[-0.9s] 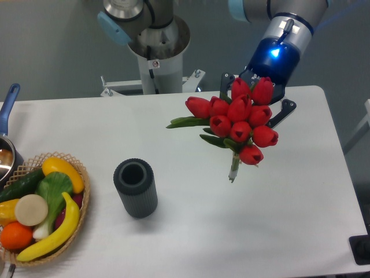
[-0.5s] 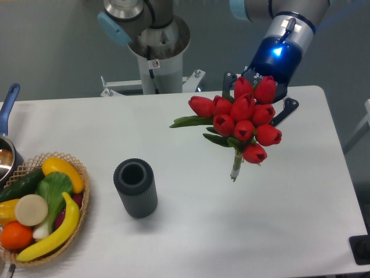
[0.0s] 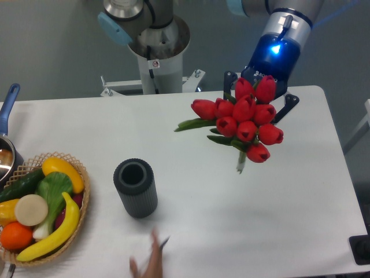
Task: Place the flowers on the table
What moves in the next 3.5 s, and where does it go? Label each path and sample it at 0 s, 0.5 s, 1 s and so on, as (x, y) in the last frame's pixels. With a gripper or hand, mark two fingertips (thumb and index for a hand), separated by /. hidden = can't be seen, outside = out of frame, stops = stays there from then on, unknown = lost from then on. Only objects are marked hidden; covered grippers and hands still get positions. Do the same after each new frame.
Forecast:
red tulip bouquet: (243, 120) (263, 125) (270, 127) (262, 138) (246, 152) (240, 159) (234, 166) (231, 170)
dark gray ribbed vase: (135, 188) (131, 195) (131, 205) stops
human hand: (132, 260)/(154, 231) (124, 218)/(154, 194) outside outside outside outside outside outside
gripper: (248, 140)/(226, 130) (278, 129)/(257, 126) (287, 121)/(270, 118) (279, 130)/(265, 124) (264, 145)/(252, 137) (249, 161)/(238, 152) (257, 168)/(234, 149) (284, 159)/(250, 147)

